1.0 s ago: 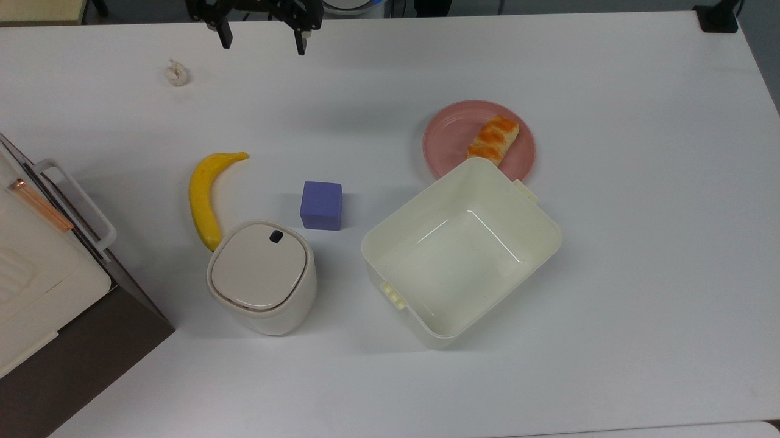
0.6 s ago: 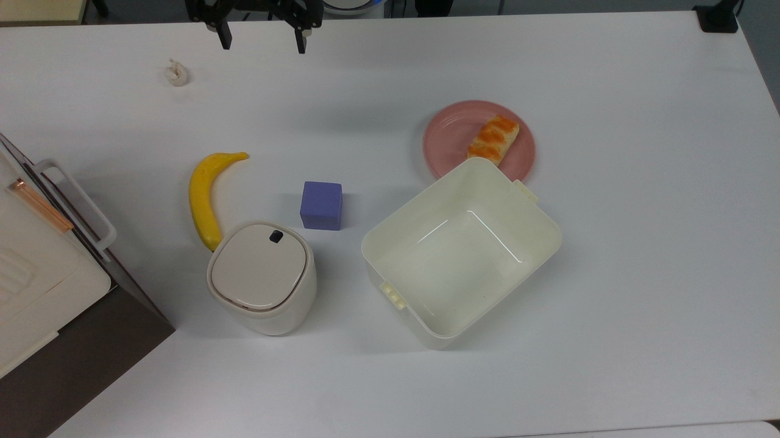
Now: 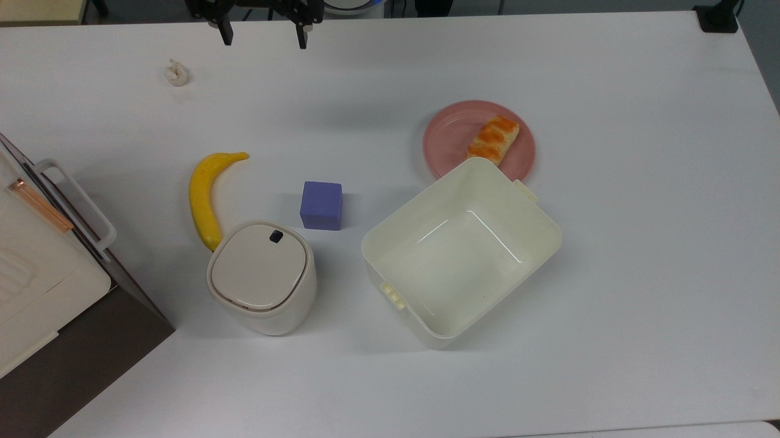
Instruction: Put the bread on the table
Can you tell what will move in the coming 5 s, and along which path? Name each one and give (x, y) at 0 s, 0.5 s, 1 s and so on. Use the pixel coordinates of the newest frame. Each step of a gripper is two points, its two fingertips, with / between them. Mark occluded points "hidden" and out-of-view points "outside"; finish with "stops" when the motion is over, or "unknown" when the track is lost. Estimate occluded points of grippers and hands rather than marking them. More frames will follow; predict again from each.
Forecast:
gripper: (233, 41)/(301, 44) (237, 43)/(305, 46) (242, 46)/(309, 48) (254, 48)/(319, 48) (306, 66)/(367, 65) (387, 65)/(444, 66) (436, 79)/(492, 83) (462, 103)/(513, 114) (454, 118)/(501, 131) (463, 123)/(511, 136) (466, 127)/(514, 139)

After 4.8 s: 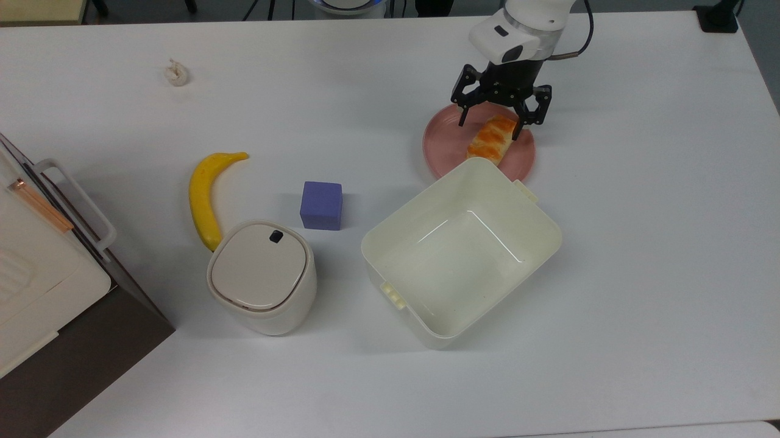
golden bread roll: (491, 144) (496, 144) (496, 144) (477, 137) (431, 116) (377, 109) (362, 112) stops
gripper: (464, 124)/(513, 137) (474, 136)/(521, 148) (492, 150)/(505, 153) (477, 153)/(482, 153) (435, 112)/(440, 112) (371, 115)/(376, 114) (363, 114)/(370, 111) (344, 118)/(385, 106) (297, 99)/(353, 89) (258, 76)/(324, 73) (230, 63)/(298, 68)

